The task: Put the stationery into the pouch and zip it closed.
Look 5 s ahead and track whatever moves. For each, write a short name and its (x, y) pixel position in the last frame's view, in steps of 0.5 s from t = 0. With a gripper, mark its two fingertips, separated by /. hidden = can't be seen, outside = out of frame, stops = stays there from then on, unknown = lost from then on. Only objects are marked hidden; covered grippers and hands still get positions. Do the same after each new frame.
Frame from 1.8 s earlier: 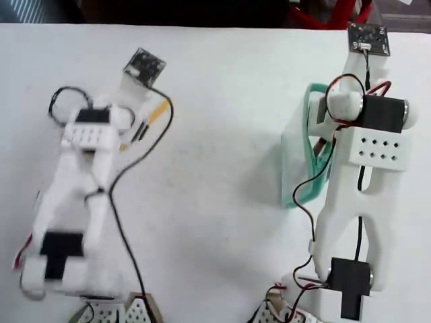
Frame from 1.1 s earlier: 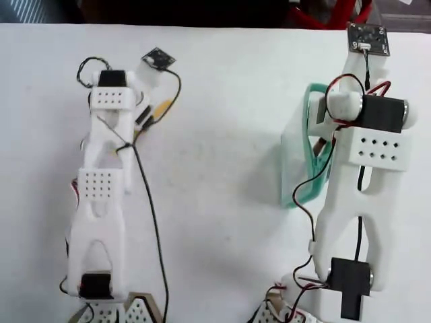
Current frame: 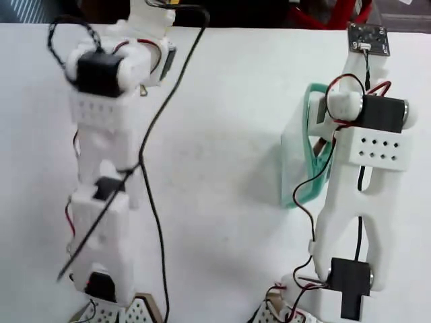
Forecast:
yellow pen: (160, 44) (196, 73) (189, 79) (181, 84) (182, 80) (198, 58) (218, 38) (226, 34) (240, 36) (256, 42) hidden
clear pouch with teal trim: (308, 146) (306, 145) (309, 138) (313, 130) (314, 126) (310, 128) (302, 133) (297, 136) stops
left gripper: (154, 48)/(165, 54) (186, 87)/(201, 98) (180, 90)/(195, 97) (175, 92)/(189, 97) (177, 86)/(191, 87) (195, 62)/(208, 61) (212, 38)/(225, 36) (219, 33)/(232, 31) (233, 34)/(246, 32) (251, 42)/(263, 41) (230, 64)/(245, 64)
right gripper: (329, 135)/(335, 136) (325, 133)/(332, 134) (332, 125)/(339, 125) (338, 116)/(345, 115) (340, 112)/(347, 110) (333, 116)/(340, 114) (320, 121)/(327, 119) (311, 125)/(318, 123) stops

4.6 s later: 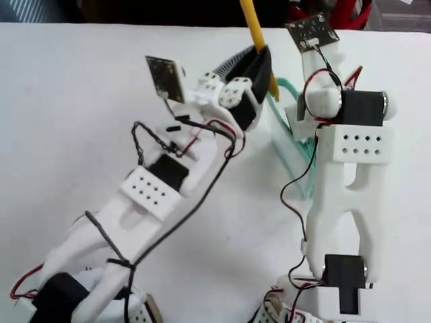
yellow pen: (260, 44) hidden hidden hidden hidden hidden (286, 122) hidden hidden hidden hidden
clear pouch with teal trim: (296, 138) (296, 137) (295, 136) (293, 134) (288, 126) (288, 125) (286, 124) (281, 123) (278, 121) (272, 118) (272, 118)
left gripper: (255, 46)/(267, 45) (220, 71)/(236, 71) (185, 96)/(205, 97) (168, 121)/(191, 124) (221, 145)/(244, 157) (266, 158)/(288, 174) (270, 141)/(289, 152) (272, 129)/(283, 135) (266, 127)/(276, 133) (254, 123)/(266, 129) (254, 123)/(266, 129)
right gripper: (312, 129)/(319, 127) (311, 128)/(318, 126) (310, 126)/(317, 124) (310, 123)/(316, 122) (312, 115)/(318, 117) (311, 113)/(318, 116) (310, 114)/(318, 116) (305, 117)/(326, 122) (312, 122)/(341, 123) (314, 120)/(351, 121) (296, 121)/(329, 124)

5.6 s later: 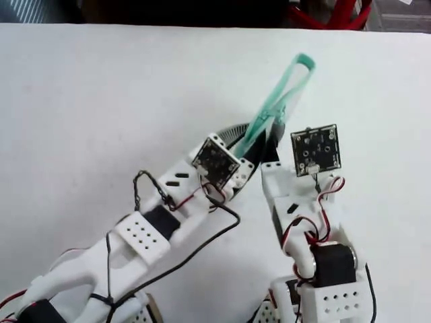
clear pouch with teal trim: (271, 118) (271, 118) (272, 118) (275, 116) (278, 110) (265, 125) (247, 134) (242, 139) (241, 154) (235, 162) (233, 147)
left gripper: (254, 124)/(265, 129) (253, 124)/(265, 130) (254, 123)/(268, 129) (257, 118)/(272, 124) (263, 110)/(275, 114) (247, 132)/(259, 137) (228, 141)/(241, 147) (225, 148)/(237, 155) (224, 164)/(233, 175) (214, 171)/(222, 182) (212, 157)/(222, 165)
right gripper: (275, 122)/(302, 128) (279, 120)/(298, 121) (282, 123)/(298, 121) (287, 125)/(303, 122) (297, 120)/(310, 118) (310, 98)/(328, 95) (343, 84)/(351, 84) (342, 100)/(353, 90) (300, 154)/(326, 106) (308, 151)/(323, 111) (320, 106)/(344, 99)

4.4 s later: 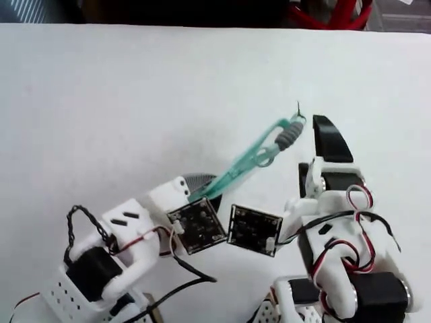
clear pouch with teal trim: (236, 168) (232, 146) (235, 151) (236, 154) (238, 156) (239, 155) (240, 158) (242, 161) (246, 157) (250, 153) (246, 145)
left gripper: (217, 176)/(223, 189) (210, 156)/(220, 164) (219, 161)/(228, 171) (222, 163)/(231, 174) (225, 164)/(233, 176) (225, 163)/(233, 175) (227, 163)/(241, 178) (232, 160)/(250, 177) (243, 152)/(252, 170) (243, 152)/(250, 170) (235, 149)/(242, 166)
right gripper: (302, 163)/(315, 115) (324, 110)/(346, 100) (304, 93)/(335, 100) (284, 100)/(314, 108) (279, 109)/(301, 116) (284, 112)/(295, 116) (286, 113)/(296, 117) (285, 113)/(294, 117) (284, 111)/(293, 115) (295, 91)/(304, 95) (309, 73)/(319, 77)

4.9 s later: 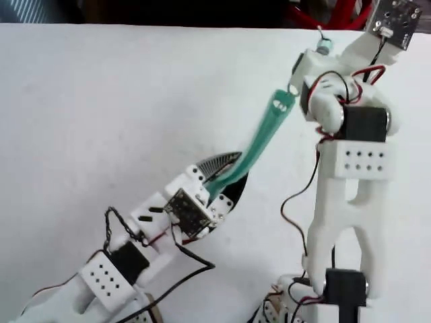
clear pouch with teal trim: (253, 149) (219, 130) (185, 110) (165, 99) (199, 124) (208, 140) (187, 117) (166, 94) (153, 81) (168, 111) (184, 141)
left gripper: (242, 153)/(249, 170) (209, 132)/(218, 147) (177, 111)/(187, 124) (164, 96)/(175, 106) (227, 106)/(232, 114) (226, 129)/(232, 137) (204, 102)/(211, 109) (182, 74)/(190, 82) (171, 61)/(179, 71) (199, 106)/(211, 121) (227, 151)/(243, 171)
right gripper: (306, 71)/(316, 75) (320, 81)/(330, 84) (333, 91)/(343, 92) (346, 109)/(356, 110) (358, 164)/(364, 166) (358, 164)/(364, 166) (356, 166)/(362, 168) (354, 168)/(360, 169) (352, 169)/(358, 170) (349, 169)/(356, 169) (346, 168)/(353, 169)

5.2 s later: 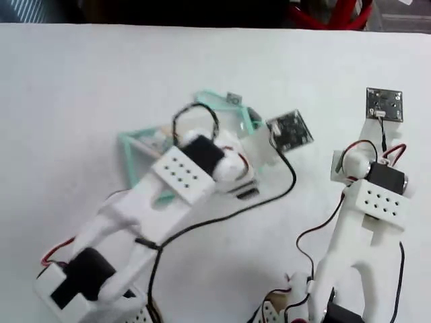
yellow pen: (197, 147) (198, 149) (200, 149) (207, 149) (213, 150) stops
clear pouch with teal trim: (191, 153) (192, 155) (194, 155) (200, 155) (206, 154) stops
white pen: (162, 159) (164, 160) (165, 159) (171, 155) (177, 151) stops
dark red pen: hidden (178, 174) (179, 173) (183, 170) (187, 167) stops
green and white glue stick: (173, 145) (175, 147) (177, 146) (185, 144) (193, 142) stops
left gripper: (238, 169)/(256, 191) (102, 142)/(117, 146) (111, 134)/(120, 136) (94, 102)/(106, 104) (76, 71)/(91, 73) (13, 113)/(15, 115) (0, 198)/(3, 198) (41, 187)/(45, 186) (93, 149)/(97, 149) (111, 170)/(116, 170) (119, 198)/(124, 198)
right gripper: (345, 168)/(352, 168) (324, 169)/(331, 169) (310, 180)/(317, 181) (310, 178)/(317, 178) (310, 175)/(317, 176) (299, 134)/(306, 134) (345, 222)/(355, 219) (338, 207)/(347, 205) (313, 158)/(320, 158) (294, 181)/(301, 182) (286, 221)/(292, 221)

